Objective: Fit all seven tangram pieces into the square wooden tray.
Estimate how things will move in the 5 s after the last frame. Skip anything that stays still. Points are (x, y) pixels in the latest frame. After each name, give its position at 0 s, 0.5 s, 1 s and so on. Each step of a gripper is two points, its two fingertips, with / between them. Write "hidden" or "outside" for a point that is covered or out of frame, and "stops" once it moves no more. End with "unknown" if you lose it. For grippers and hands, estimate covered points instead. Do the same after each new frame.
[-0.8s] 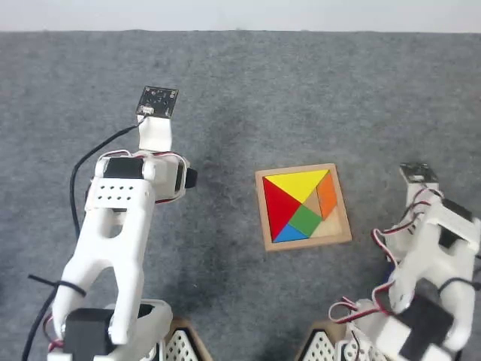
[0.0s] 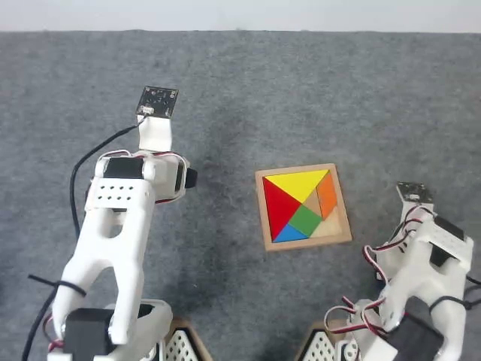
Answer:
purple triangle piece: (395, 264) (395, 264) (395, 264) (395, 263) (395, 260) (394, 256) (380, 237) (326, 223) (325, 220) (329, 222) (332, 223)
right gripper: (380, 269)/(407, 278) (383, 263)/(407, 274) (386, 258)/(407, 271) (388, 253)/(406, 267) (388, 250)/(406, 264) (388, 247)/(406, 261) (374, 227)/(393, 242) (320, 211)/(339, 227) (320, 209)/(337, 229) (322, 210)/(340, 230) (324, 212)/(343, 231)

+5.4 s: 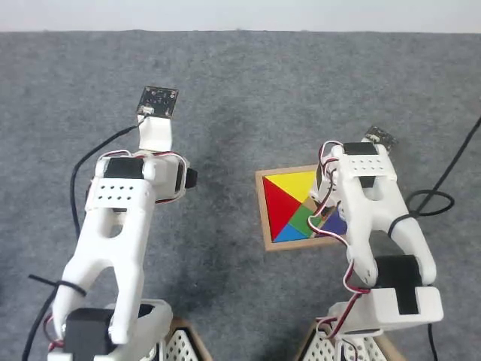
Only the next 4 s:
left gripper: (194, 180)/(156, 178) (194, 180)/(156, 178) (194, 180)/(156, 178) (194, 176)/(156, 174) (200, 178)/(162, 174) (201, 190)/(164, 185) (201, 187)/(165, 183) (201, 193)/(165, 188) (201, 193)/(165, 188)
right gripper: (325, 214)/(346, 232) (324, 208)/(347, 224) (322, 203)/(348, 217) (330, 194)/(361, 203) (331, 220)/(364, 223) (336, 231)/(368, 233) (346, 225)/(370, 226) (362, 225)/(371, 226) (362, 225)/(371, 226)

